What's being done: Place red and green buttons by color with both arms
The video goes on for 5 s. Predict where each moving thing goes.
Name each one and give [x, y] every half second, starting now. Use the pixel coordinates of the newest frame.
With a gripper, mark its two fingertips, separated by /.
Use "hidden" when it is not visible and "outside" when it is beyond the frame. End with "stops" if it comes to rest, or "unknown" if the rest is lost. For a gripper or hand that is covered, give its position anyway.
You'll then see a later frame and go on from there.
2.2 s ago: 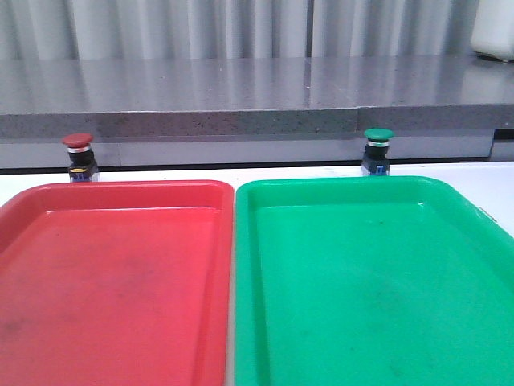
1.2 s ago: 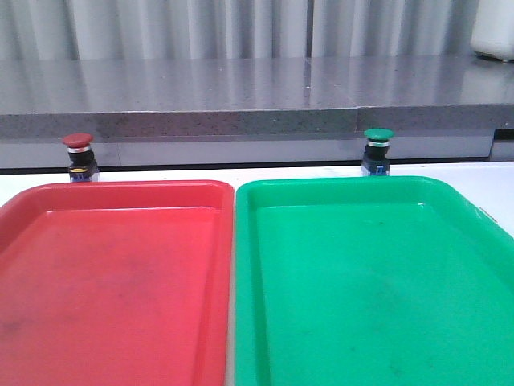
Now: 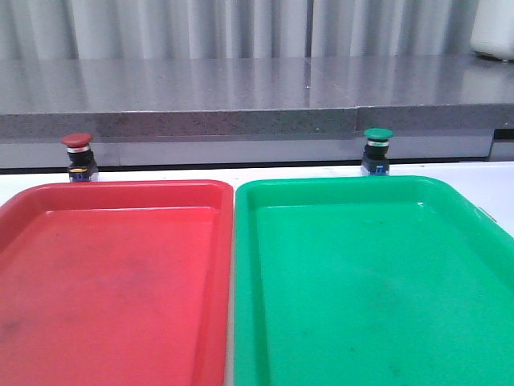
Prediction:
red push button: [81, 159] [81, 159] [81, 159] [81, 159] [81, 159] [74, 147] [65, 129] [75, 160] [79, 213] [81, 246] [81, 246]
robot's left gripper: outside outside outside outside/[52, 51] [48, 110]/[92, 110] [68, 136]/[91, 136] [44, 91]/[68, 91] [69, 180]/[95, 184] [72, 210]/[100, 215] [59, 140]/[112, 146] outside

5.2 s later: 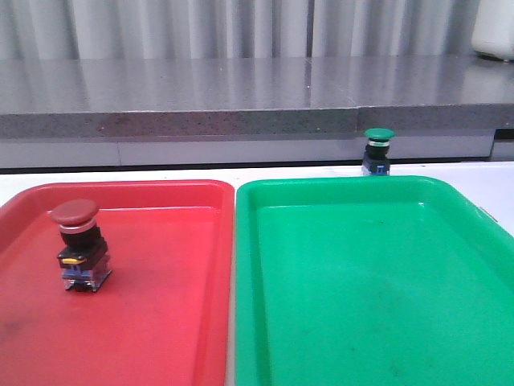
green push button: [377, 154] [377, 154] [377, 154] [377, 154] [377, 154] [377, 154] [380, 142] [387, 139] [393, 190] [397, 239] [397, 241]
robot's right gripper: outside outside outside outside [415, 89]/[471, 86] [360, 132]/[405, 134] [360, 143]/[385, 144] [363, 88]/[393, 90] [367, 212]/[402, 210] [360, 221]/[405, 220] [399, 50]/[425, 51]

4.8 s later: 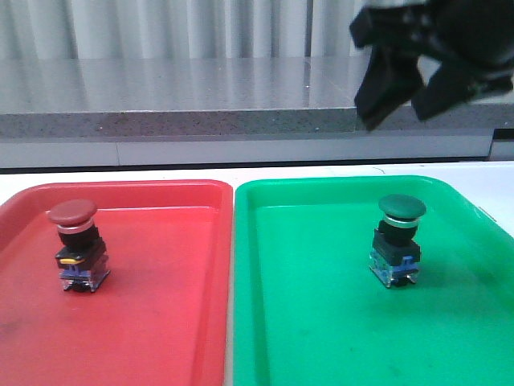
robot's right gripper: [354, 126]/[404, 129] outside outside stops

